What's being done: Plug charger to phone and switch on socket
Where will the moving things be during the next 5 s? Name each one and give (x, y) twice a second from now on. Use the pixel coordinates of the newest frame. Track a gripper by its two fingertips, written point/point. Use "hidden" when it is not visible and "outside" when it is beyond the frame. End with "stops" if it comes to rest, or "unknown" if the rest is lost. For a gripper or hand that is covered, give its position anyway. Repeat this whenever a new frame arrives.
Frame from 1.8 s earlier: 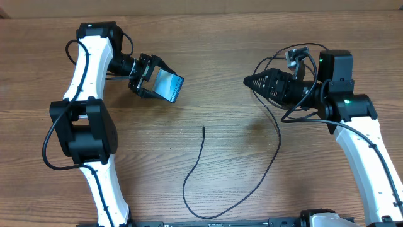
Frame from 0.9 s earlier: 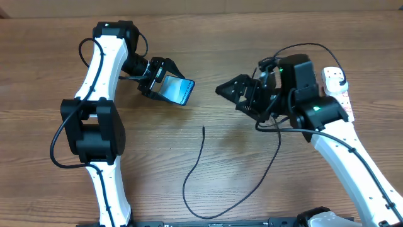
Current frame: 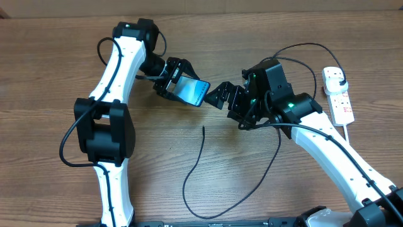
Galaxy smartphone: (191, 91) (200, 93) (208, 95) (213, 97) (217, 97) (220, 98) (223, 99) stops
robot's left gripper: (187, 101)/(198, 80) (199, 103)/(210, 83) (204, 104)/(216, 84) (212, 105)/(224, 86) (216, 106)/(228, 86) (219, 107)/(231, 87) (220, 108)/(233, 88) (221, 108)/(233, 88) (224, 108)/(236, 88) (224, 107)/(236, 88) (223, 111)/(239, 84)
robot's right gripper: (207, 100)/(228, 113) (208, 99)/(229, 112) (214, 100)/(227, 108) (217, 100)/(228, 107) (221, 99)/(230, 104) (226, 98)/(234, 103) (227, 101)/(233, 104) (228, 101)/(232, 103) (230, 101)/(232, 102) stops

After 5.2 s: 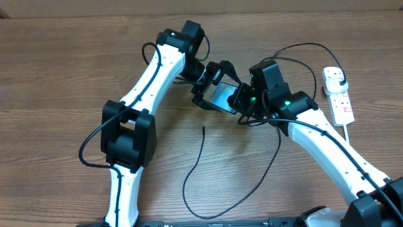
Galaxy smartphone: (225, 98) (227, 88) (229, 78) (226, 68) (217, 60) (210, 58) (208, 61) (207, 62) (207, 61) stops
robot's left gripper: (222, 109)/(240, 82) (214, 103)/(231, 75) (208, 95)/(222, 66) (192, 75)/(205, 42) (190, 72)/(202, 39) (192, 74)/(204, 41) (192, 72)/(202, 45) (196, 71)/(206, 47) (196, 69)/(204, 49) (195, 68)/(203, 48) (197, 62)/(203, 46)
robot's right gripper: (231, 101)/(231, 101) (236, 93)/(236, 93) (237, 80)/(238, 80) (233, 69)/(233, 69) (226, 62)/(226, 62) (213, 62)/(213, 63) (213, 62)/(213, 62) (210, 64)/(210, 64) (210, 64)/(210, 64) (210, 61)/(210, 61) (210, 60)/(210, 60)

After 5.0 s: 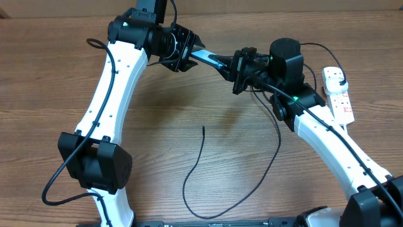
Galaxy smartphone: (207, 58) (207, 56) (207, 55) (209, 54) (211, 55) (212, 57) (190, 55) (173, 55) (154, 56) (145, 55) (137, 54)
robot's left gripper: (197, 62)/(203, 46) (198, 55)/(204, 39) (199, 52)/(202, 42) (200, 48)/(201, 44) (202, 48)/(202, 46) (202, 48)/(202, 47) (181, 46)/(181, 45) (168, 45)/(168, 44) (155, 44)/(156, 44) (145, 42)/(145, 42) (138, 41)/(138, 40)
robot's right gripper: (210, 60)/(210, 60) (211, 58)/(211, 58) (211, 57)/(211, 57) (211, 56)/(211, 57) (210, 54)/(209, 61) (211, 44)/(206, 73) (209, 43)/(206, 77) (218, 41)/(218, 71) (220, 46)/(223, 71) (234, 46)/(248, 73) (223, 94)/(252, 109)

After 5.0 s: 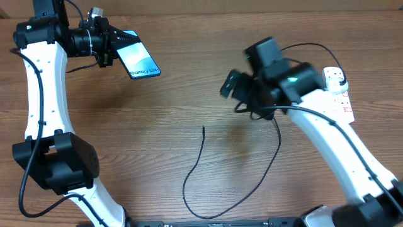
Galaxy smartphone: (137, 54) (137, 55) (136, 56) (134, 56) (133, 57) (133, 57) (133, 57) (133, 57) (133, 57) (133, 52) (130, 35)
black charger cable plug: (203, 131) (203, 131) (203, 131) hidden hidden hidden hidden hidden hidden (210, 106) (192, 84)
robot's left gripper: (138, 41)/(138, 40) (139, 41)/(139, 41) (139, 41)/(139, 41) (135, 42)/(135, 41) (135, 42)/(135, 41) (135, 42)/(135, 41) (135, 42)/(135, 41) (135, 42)/(135, 41) (135, 43)/(135, 42) (135, 37)/(135, 37) (131, 19)/(131, 18)
robot's right gripper: (223, 94)/(252, 109) (204, 117)/(234, 124) (197, 130)/(226, 133) (188, 136)/(217, 136) (190, 138)/(216, 137) (193, 137)/(211, 136) (195, 137)/(211, 136) (202, 136)/(206, 135) (206, 137)/(206, 137) (211, 116)/(211, 116) (189, 87)/(189, 87)

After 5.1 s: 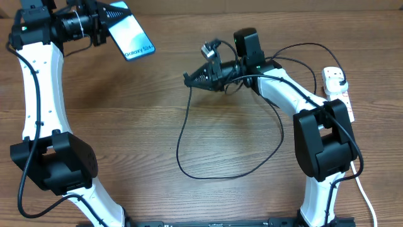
Galaxy smartphone: (129, 31) (123, 9) (132, 6) (148, 6) (156, 6) (160, 7) stops
black charger cable plug: (188, 78) (176, 59) (176, 48) (177, 39) stops
robot's left gripper: (129, 13)/(129, 13) outside outside outside outside outside stops
robot's right gripper: (187, 83)/(187, 83) (178, 66)/(178, 67) (177, 54)/(177, 54) (177, 47)/(177, 47) stops

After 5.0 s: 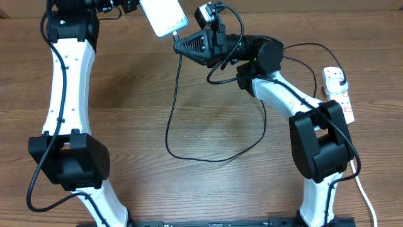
Galaxy smartphone: (162, 9) (162, 9) (162, 10) (162, 14) (161, 15) (161, 15) (163, 17) (168, 22) (167, 25) (165, 27) (162, 30)
black charger cable plug: (176, 37) (176, 37) (175, 38) (174, 42) (174, 43) (173, 44) (174, 47) (176, 55) (176, 57) (174, 59) (172, 61)
robot's right gripper: (177, 46)/(177, 46) (176, 45)/(176, 45) (176, 46)/(176, 46) (175, 49)/(175, 49) (175, 50)/(175, 50) (174, 51)/(174, 51) (174, 51)/(174, 52) (179, 34)/(172, 52) (193, 22)/(187, 44) (198, 39)/(200, 63) (202, 65)/(212, 85)

